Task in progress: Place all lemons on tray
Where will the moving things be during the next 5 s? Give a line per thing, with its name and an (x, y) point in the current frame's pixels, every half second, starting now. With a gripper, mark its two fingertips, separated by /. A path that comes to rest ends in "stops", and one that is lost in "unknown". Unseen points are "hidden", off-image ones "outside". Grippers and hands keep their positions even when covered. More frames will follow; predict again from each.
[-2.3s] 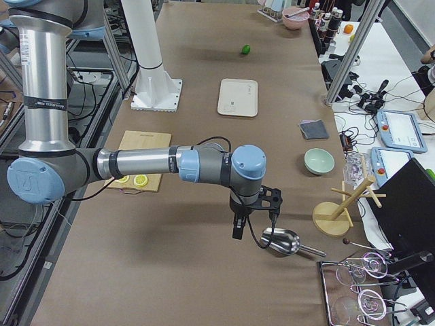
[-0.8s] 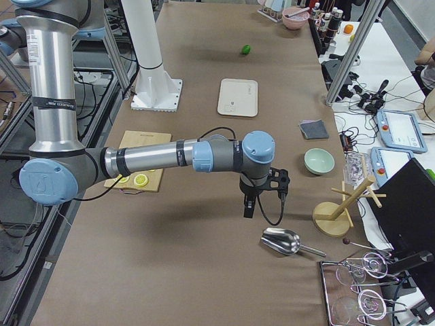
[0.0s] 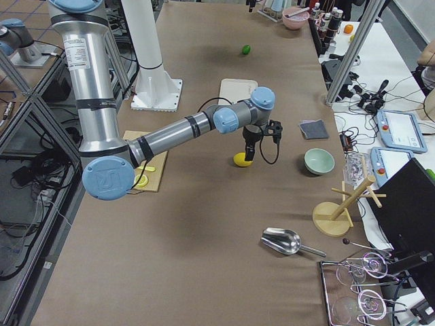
yellow lemon: (243, 160) (243, 160) (243, 160) (243, 160) (243, 160) (244, 149) (247, 135) (246, 119) (240, 103) stops
green lime: (246, 50) (246, 50) (246, 50) (246, 50) (246, 50) (248, 43) (252, 35) (256, 24) (262, 15) (264, 20) (263, 27)
robot's left gripper: (245, 7)/(248, 14) (251, 26)/(255, 33) (250, 38)/(255, 45) (245, 42)/(251, 49) (241, 46)/(247, 52) (240, 48)/(244, 53) (243, 43)/(246, 47) (252, 24)/(254, 27) (257, 14)/(260, 18) (260, 18)/(263, 22) (259, 28)/(261, 31)
robot's right gripper: (247, 143)/(247, 160) (242, 146)/(243, 162) (241, 147)/(241, 162) (241, 149)/(241, 164) (240, 152)/(240, 167) (241, 155)/(241, 166) (247, 143)/(247, 153) (245, 115)/(244, 124) (239, 100)/(237, 108) (238, 98)/(236, 108) (251, 96)/(247, 109)

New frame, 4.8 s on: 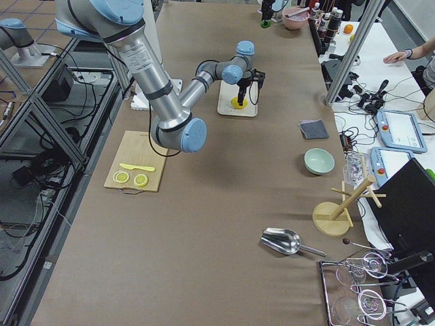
green lime: (265, 23) (261, 34) (259, 48) (258, 62) (253, 71) (248, 80) (245, 86) stops
robot's left gripper: (261, 24)/(263, 27) (256, 34)/(259, 37) (254, 48)/(256, 52) (253, 61)/(256, 65) (248, 74)/(250, 78) (242, 82)/(244, 87) (241, 81)/(244, 89) (245, 60)/(247, 68) (245, 33)/(245, 41) (242, 18)/(242, 25) (236, 11)/(237, 18)
robot's right gripper: (244, 94)/(241, 106) (258, 113)/(255, 127) (256, 159)/(257, 178) (247, 192)/(247, 214) (246, 200)/(246, 222) stops

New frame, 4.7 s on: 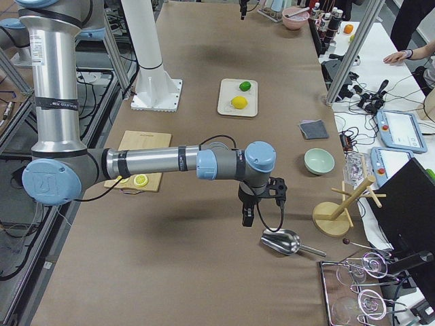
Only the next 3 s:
robot's left gripper: (239, 14)/(240, 22) (235, 10)/(235, 16) (230, 7)/(232, 11) outside/(230, 4) outside stops

